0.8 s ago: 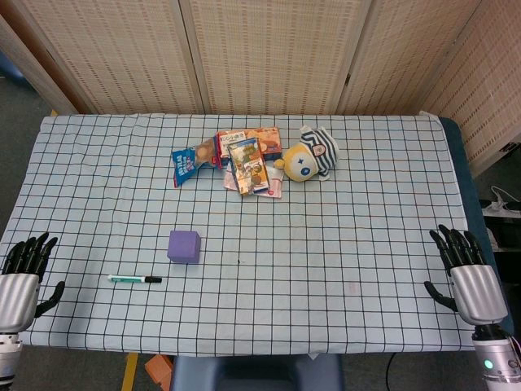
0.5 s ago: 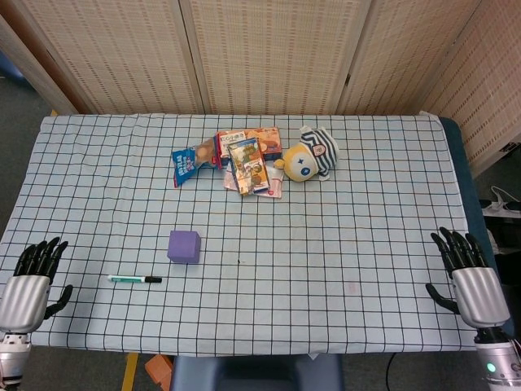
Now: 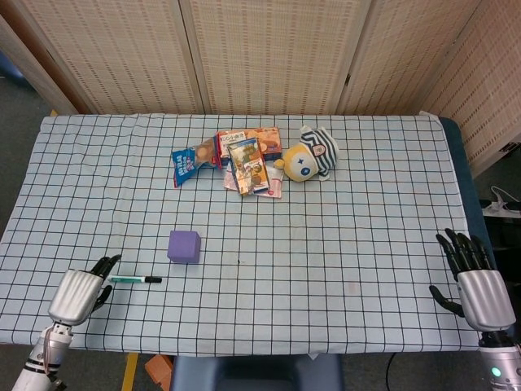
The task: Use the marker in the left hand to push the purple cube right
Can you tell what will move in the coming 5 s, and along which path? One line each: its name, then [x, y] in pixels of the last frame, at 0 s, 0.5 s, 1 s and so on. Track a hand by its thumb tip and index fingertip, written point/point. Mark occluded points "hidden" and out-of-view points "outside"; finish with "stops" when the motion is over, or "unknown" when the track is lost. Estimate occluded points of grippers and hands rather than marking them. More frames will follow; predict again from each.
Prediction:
green marker with black cap: [135, 279] [135, 279] [135, 279] [136, 279] [136, 276] [134, 267] [122, 243] [128, 243] [148, 243] [170, 245] [183, 244]
purple cube: [184, 247] [184, 247] [184, 247] [184, 247] [184, 247] [184, 247] [184, 247] [184, 247] [191, 248] [209, 251] [221, 253]
left robot hand: [110, 287]/[120, 257] [117, 286]/[125, 264] [122, 284]/[130, 266] [126, 282]/[133, 267] [128, 280]/[133, 266] [124, 271]/[129, 256] [113, 248]/[117, 233] [119, 247]/[125, 232] [141, 247]/[148, 233] [161, 248]/[169, 234] [175, 248]/[183, 233]
right robot hand: [431, 287]/[437, 235] [427, 291]/[430, 239] [424, 293]/[426, 241] [424, 295]/[425, 242] [423, 295]/[423, 243] [422, 296]/[422, 244] [421, 295]/[421, 244] [418, 296]/[418, 244] [421, 295]/[422, 244] [427, 295]/[430, 242] [430, 299]/[432, 245]

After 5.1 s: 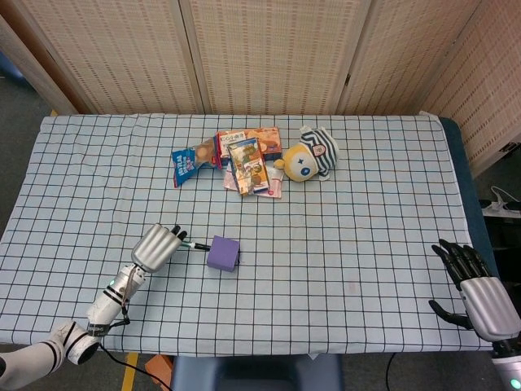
green marker with black cap: [186, 244] [199, 252] [214, 259] [226, 259] [240, 258] [255, 257] [254, 250] [196, 245] [154, 246] [139, 246] [138, 246]
purple cube: [223, 253] [238, 260] [252, 264] [265, 264] [278, 264] [294, 265] [298, 264] stops
left robot hand: [177, 248]/[186, 233] [193, 255]/[200, 241] [208, 261]/[215, 248] [221, 262]/[228, 249] [235, 260]/[242, 247] [250, 259]/[257, 246] [249, 253]/[256, 240] [188, 249]/[195, 234] [147, 250]/[153, 235] [135, 251]/[141, 233] [133, 256]/[145, 224]
right robot hand: [430, 301]/[432, 246] [430, 306]/[431, 251] [432, 310]/[433, 254] [436, 312]/[439, 256] [439, 313]/[443, 256] [441, 313]/[444, 256] [441, 313]/[444, 256] [433, 314]/[435, 257] [434, 309]/[437, 253] stops

